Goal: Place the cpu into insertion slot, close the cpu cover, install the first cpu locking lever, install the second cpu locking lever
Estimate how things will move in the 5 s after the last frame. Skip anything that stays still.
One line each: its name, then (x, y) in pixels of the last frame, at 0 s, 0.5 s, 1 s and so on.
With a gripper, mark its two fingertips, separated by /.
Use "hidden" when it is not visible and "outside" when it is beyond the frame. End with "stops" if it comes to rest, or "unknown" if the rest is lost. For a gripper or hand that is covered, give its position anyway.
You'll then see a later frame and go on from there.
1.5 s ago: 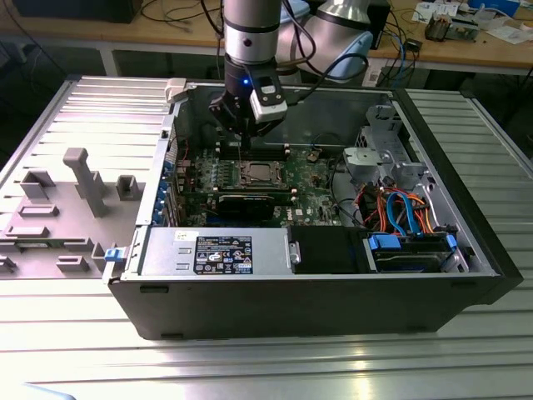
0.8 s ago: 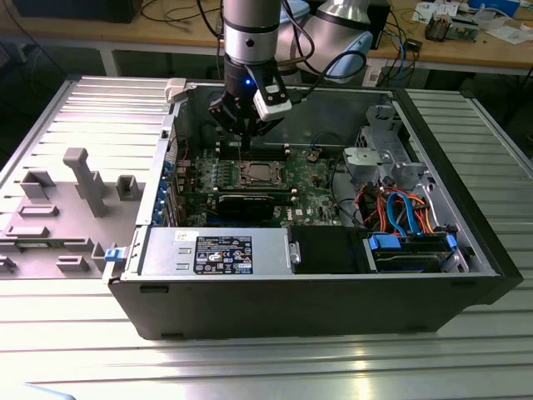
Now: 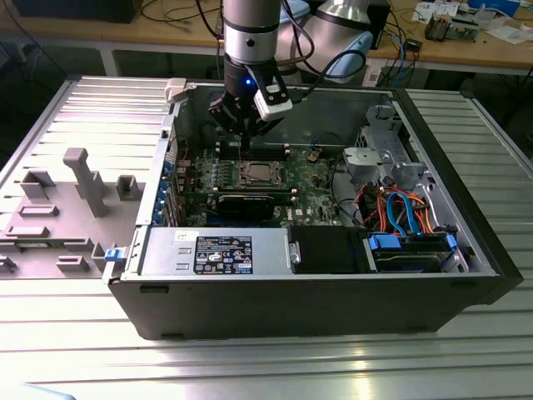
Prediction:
gripper: (246, 150)/(245, 150) (243, 150)/(243, 150) (238, 150)/(238, 150) (238, 150)/(238, 150) (238, 150)/(238, 150) (238, 150)/(238, 150) (235, 150)/(235, 150) (234, 150)/(234, 150) (231, 149)/(231, 149) stops

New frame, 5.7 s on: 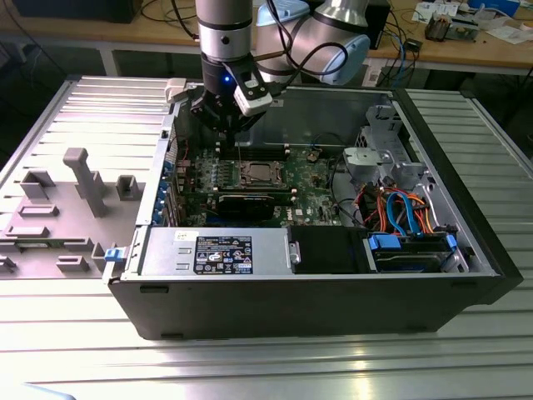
metal CPU locking lever: (240, 155) (240, 155) (240, 155) (240, 155) (241, 154) (242, 153) (247, 154) (252, 154) stops
gripper: (231, 147)/(231, 147) (231, 146)/(231, 146) (231, 144)/(231, 144) (231, 142)/(231, 142) (235, 141)/(234, 141) (241, 142)/(240, 142) (245, 143)/(244, 143) stops

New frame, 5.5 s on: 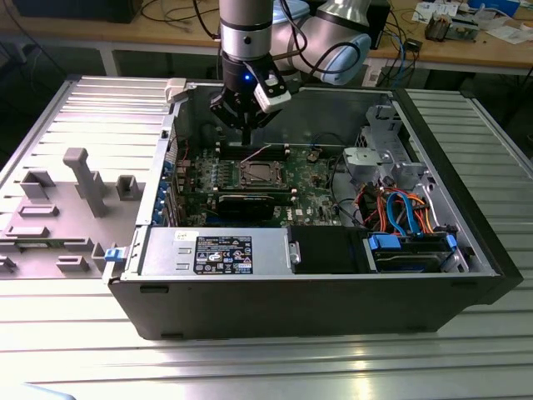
gripper: (247, 143)/(246, 143) (249, 145)/(248, 145) (250, 147)/(249, 147) (250, 147)/(250, 147) (250, 147)/(250, 147) (251, 147)/(250, 147) (254, 149)/(253, 149) stops

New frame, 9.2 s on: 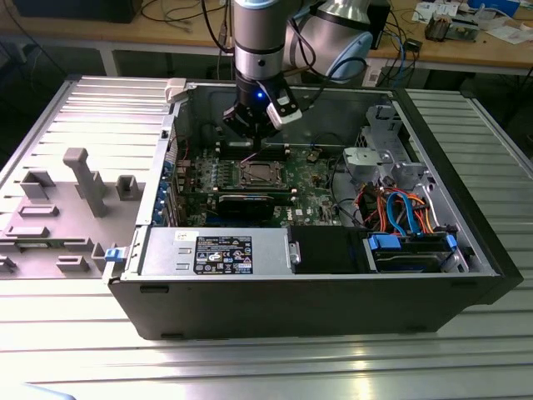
gripper: (256, 150)/(256, 150) (259, 150)/(259, 150) (261, 152)/(261, 152) (263, 153)/(263, 153) stops

